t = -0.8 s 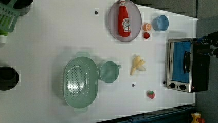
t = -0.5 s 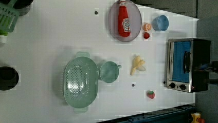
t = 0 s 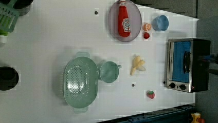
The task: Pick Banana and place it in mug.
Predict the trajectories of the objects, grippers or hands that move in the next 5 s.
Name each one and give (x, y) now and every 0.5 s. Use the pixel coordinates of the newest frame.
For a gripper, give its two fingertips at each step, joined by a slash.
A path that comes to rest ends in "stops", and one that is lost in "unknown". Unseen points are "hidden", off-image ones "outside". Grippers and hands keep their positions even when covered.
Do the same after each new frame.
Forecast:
peeled toy banana: (138, 65) (138, 65) (138, 65) (139, 64) (141, 64) (156, 65) (170, 67) (155, 69) (130, 75) (114, 74) (107, 72)
black robot gripper: (199, 58)/(206, 70) (150, 72)/(159, 74) (140, 69)/(146, 71) (136, 67)/(140, 69) (137, 65)/(141, 67) (153, 67)/(156, 69) (166, 70)/(169, 71) (150, 72)/(154, 73) (126, 78)/(129, 79) (111, 75)/(114, 77) (110, 70)/(113, 71)

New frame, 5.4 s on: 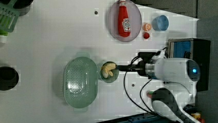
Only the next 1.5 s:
black robot gripper: (115, 67)/(120, 69) (151, 64)/(156, 70) (187, 62)/(193, 72) (206, 60)/(214, 72)

